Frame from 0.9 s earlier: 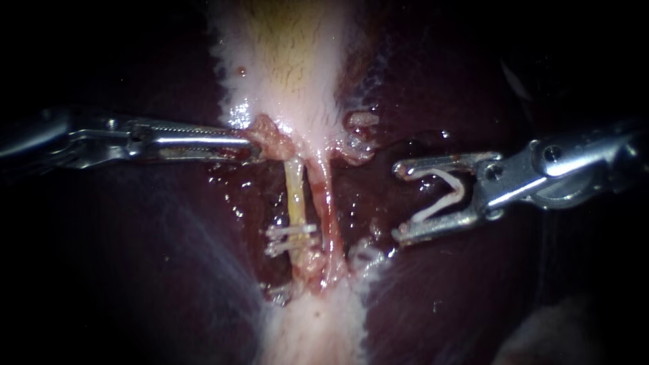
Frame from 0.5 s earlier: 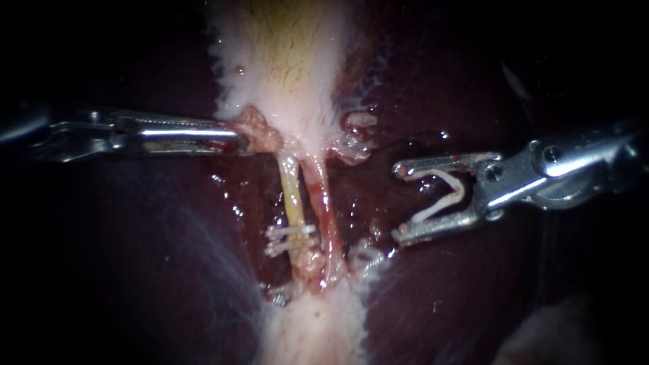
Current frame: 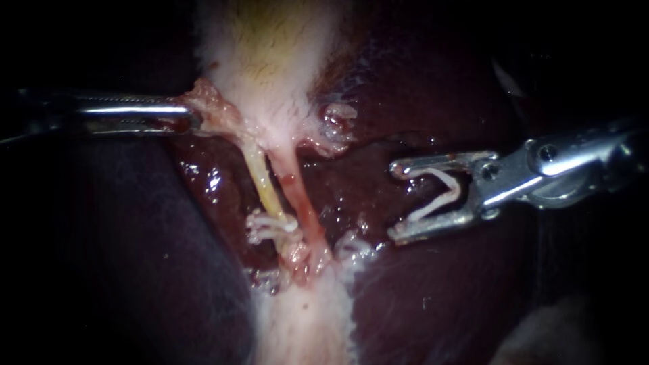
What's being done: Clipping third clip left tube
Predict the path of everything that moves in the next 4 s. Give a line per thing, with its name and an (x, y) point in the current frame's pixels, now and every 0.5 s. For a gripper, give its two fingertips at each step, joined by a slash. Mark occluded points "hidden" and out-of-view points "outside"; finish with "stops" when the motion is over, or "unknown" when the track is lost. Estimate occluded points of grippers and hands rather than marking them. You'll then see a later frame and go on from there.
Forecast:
white surgical clip: (432, 194) (373, 194) (313, 195) (298, 189) (282, 182) (265, 172) (248, 162) (249, 152) (261, 159)
yellow tube: (268, 193) (268, 193) (268, 193) (267, 192) (266, 191) (264, 187) (262, 182) (266, 179) (276, 188)
right gripper: (392, 168)/(390, 235) (338, 171)/(331, 232) (284, 173)/(272, 229) (271, 168)/(258, 220) (258, 162)/(244, 211) (238, 154)/(222, 200) (218, 145)/(199, 189) (218, 142)/(199, 172) (225, 160)/(222, 170)

